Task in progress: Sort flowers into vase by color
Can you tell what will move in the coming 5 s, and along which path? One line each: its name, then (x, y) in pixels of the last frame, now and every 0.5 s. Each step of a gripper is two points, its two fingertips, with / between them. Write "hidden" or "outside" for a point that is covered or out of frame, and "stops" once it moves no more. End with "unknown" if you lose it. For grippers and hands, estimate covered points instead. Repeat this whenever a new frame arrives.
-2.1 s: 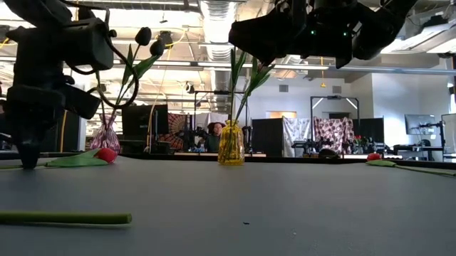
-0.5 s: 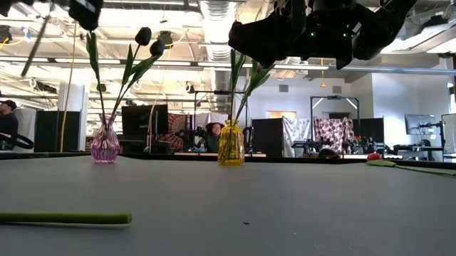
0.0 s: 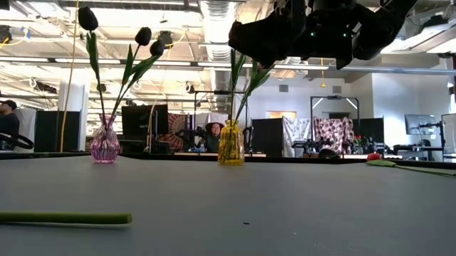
robot's left gripper: outside outside outside outside outside outside outside outside (31, 57)/(22, 46) (95, 56)/(93, 50) (104, 54)/(102, 49)
robot's right gripper: (231, 32)/(228, 45) (230, 30)/(228, 45) (230, 30)/(228, 45) (230, 30)/(228, 45) (230, 28)/(228, 45) (230, 32)/(229, 48) (230, 32)/(228, 49) (230, 38)/(228, 54) (238, 69)/(237, 83) (305, 113)/(312, 120) (360, 150)/(376, 147)

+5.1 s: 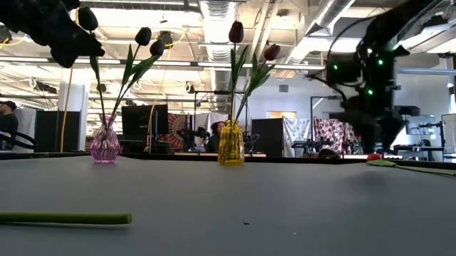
red tulip: (403, 166) (403, 166) (395, 166) (358, 137) (318, 44) hidden hidden hidden hidden hidden hidden
robot's left gripper: (103, 54)/(101, 49) (103, 54)/(101, 49) (103, 54)/(101, 49) (103, 54)/(101, 49) (108, 52)/(106, 48) (121, 62)/(121, 60) (118, 73)/(118, 71) stops
robot's right gripper: (369, 154)/(386, 151) (387, 167)/(405, 164) (384, 172)/(390, 172) (350, 140)/(350, 140) (305, 32)/(305, 33) outside outside outside outside outside outside

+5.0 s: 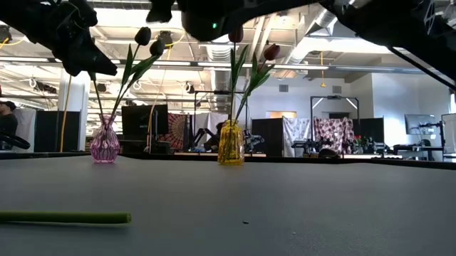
green flower stem: (64, 218) (64, 218) (64, 218) (64, 218) (64, 218) (64, 218) (69, 212) (75, 205) hidden hidden hidden
robot's left gripper: (116, 74)/(115, 71) (116, 74)/(115, 71) (115, 74)/(115, 71) (115, 73)/(115, 70) (115, 71)/(114, 68) (114, 70)/(113, 67) (114, 71)/(113, 67) (114, 72)/(113, 68) (115, 71)/(113, 68) (117, 63)/(117, 60) outside
robot's right gripper: outside outside outside outside outside outside/(41, 6) outside outside outside outside outside

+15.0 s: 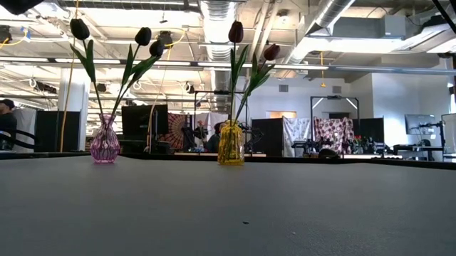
robot's left gripper: outside outside (78, 6)/outside outside outside (129, 19)/(122, 7) (135, 43)/(127, 31) (132, 59)/(123, 47) (128, 54)/(119, 41) (122, 57)/(115, 46) (118, 68)/(110, 58)
robot's right gripper: outside outside outside outside (302, 14)/(302, 19) (316, 59)/(316, 64) (321, 83)/(321, 89) (322, 90)/(322, 95) (334, 91)/(333, 94) (347, 82)/(347, 84) (346, 89)/(346, 90)

